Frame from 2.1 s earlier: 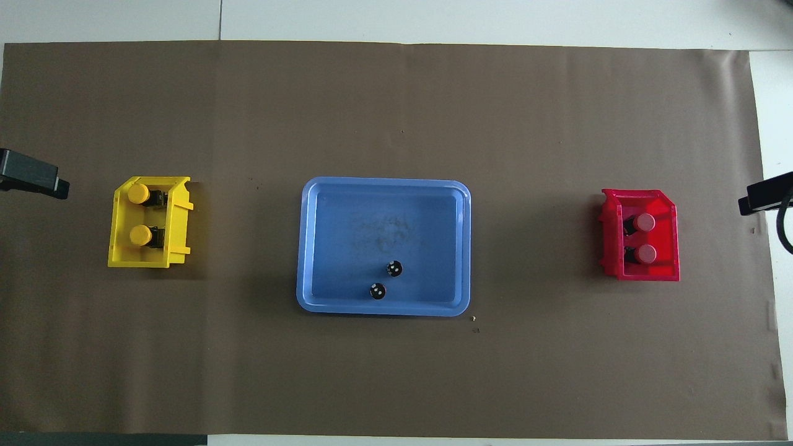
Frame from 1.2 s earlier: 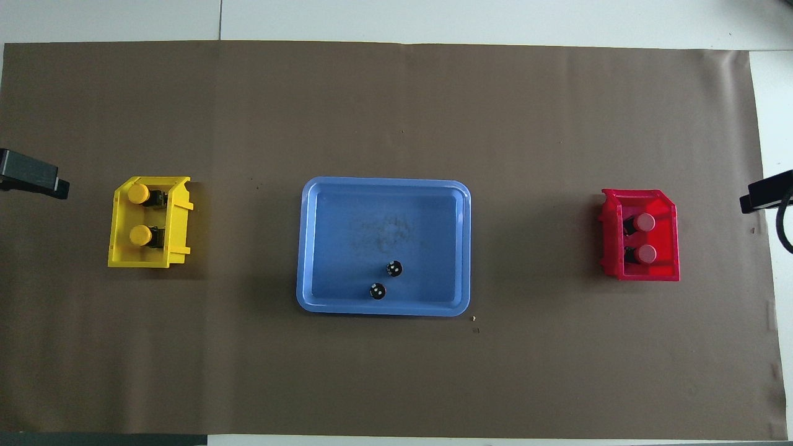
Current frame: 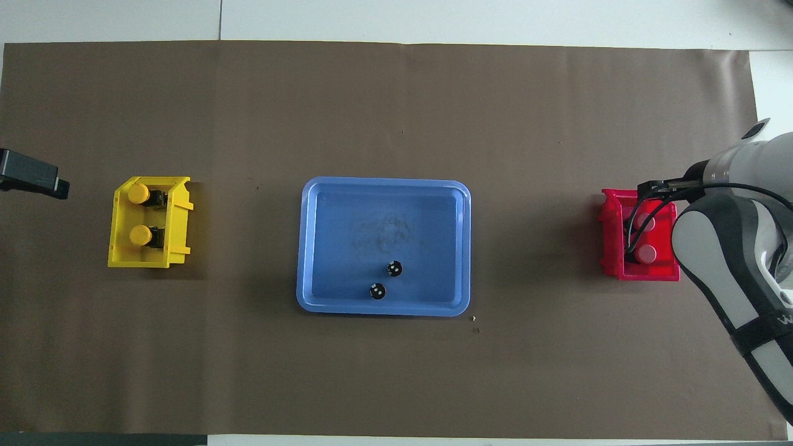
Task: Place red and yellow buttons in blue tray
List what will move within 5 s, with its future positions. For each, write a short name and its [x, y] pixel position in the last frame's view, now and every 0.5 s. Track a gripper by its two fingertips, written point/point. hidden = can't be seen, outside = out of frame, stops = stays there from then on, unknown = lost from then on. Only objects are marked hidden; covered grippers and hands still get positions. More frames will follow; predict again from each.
red push button: [639, 223] [639, 223] [639, 223] [639, 223] [631, 204] [607, 165] hidden hidden hidden [400, 216] [400, 216]
robot's left gripper: [59, 190]/outside [59, 190]/outside [59, 190]/outside [59, 190]/outside [45, 184]/outside [67, 171]/[9, 178] [126, 177]/[86, 185] [142, 186]/[104, 194] [152, 186]/[117, 194] [154, 187]/[122, 195] [155, 190]/[127, 197]
robot's right gripper: [672, 193]/[641, 194] [660, 204]/[631, 205] [658, 212]/[629, 214] [653, 219]/[630, 221] [669, 204]/[648, 207] [542, 167]/[519, 168] [431, 203]/[410, 201] [412, 217]/[392, 214] [434, 203]/[396, 196] [616, 188]/[573, 189] [679, 233]/[643, 238]

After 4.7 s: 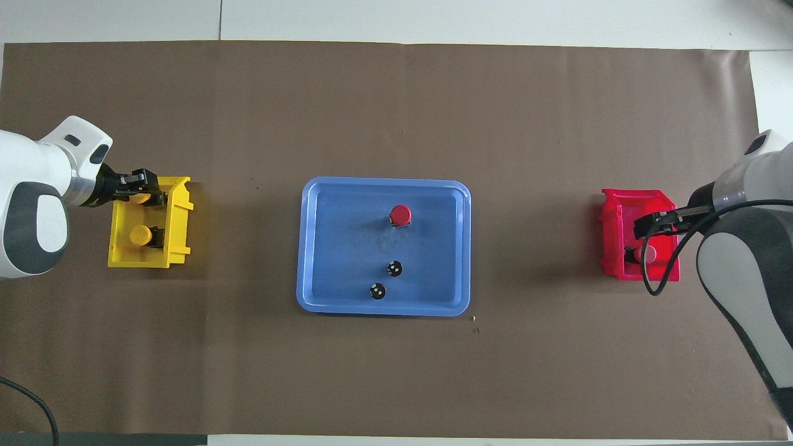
red push button: [641, 254] [641, 254] [641, 254] [641, 254] [641, 254] [641, 254] [637, 229] [631, 186] hidden hidden hidden
yellow push button: [146, 196] [145, 196] [138, 196] [134, 186] hidden hidden hidden [356, 219] stops
robot's left gripper: [153, 188]/[124, 195] [153, 192]/[131, 197] [136, 191]/[115, 196] [157, 174]/[135, 181] [322, 193]/[302, 200] [355, 208]/[336, 214] [364, 216]/[345, 222] [363, 204]/[318, 220] [236, 199]/[176, 203] [95, 203]/[33, 205] [135, 221]/[94, 224]
robot's right gripper: [677, 227]/[638, 232] [673, 236]/[638, 240] [667, 237]/[636, 241] [662, 242]/[632, 246] [654, 249]/[627, 253] [648, 254]/[628, 256] [667, 228]/[649, 231] [651, 188]/[631, 191] [492, 188]/[473, 187] [452, 201]/[435, 199] [456, 215]/[433, 212]

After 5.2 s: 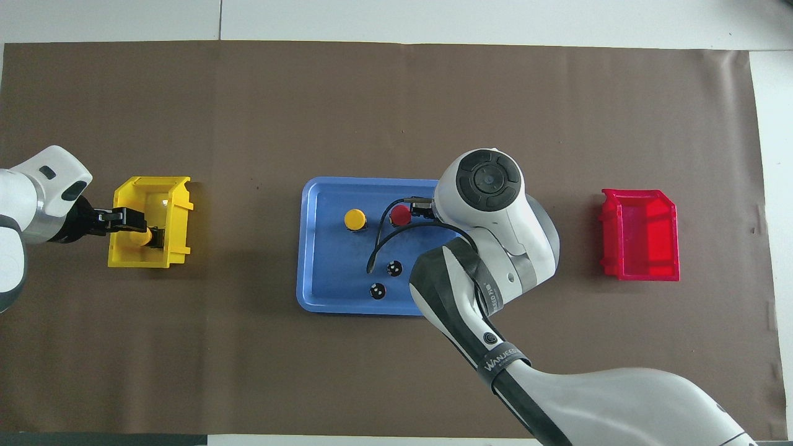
yellow push button: [146, 235] [146, 235] [146, 235] [146, 232] [125, 198] [288, 214] [321, 224] stops
robot's left gripper: [140, 224]/[101, 228] [148, 223]/[112, 227] [157, 231]/[122, 235] [147, 231]/[128, 234] [130, 191]/[106, 197] [293, 207]/[273, 215] [323, 220]/[305, 228] [327, 219]/[309, 227] [331, 210]/[289, 228] [232, 176]/[177, 190] [79, 177]/[15, 181]
robot's right gripper: [460, 216]/[430, 213] [483, 203]/[435, 197] [630, 190]/[571, 176] outside/[735, 211] outside/[755, 216] outside/[752, 216] stops

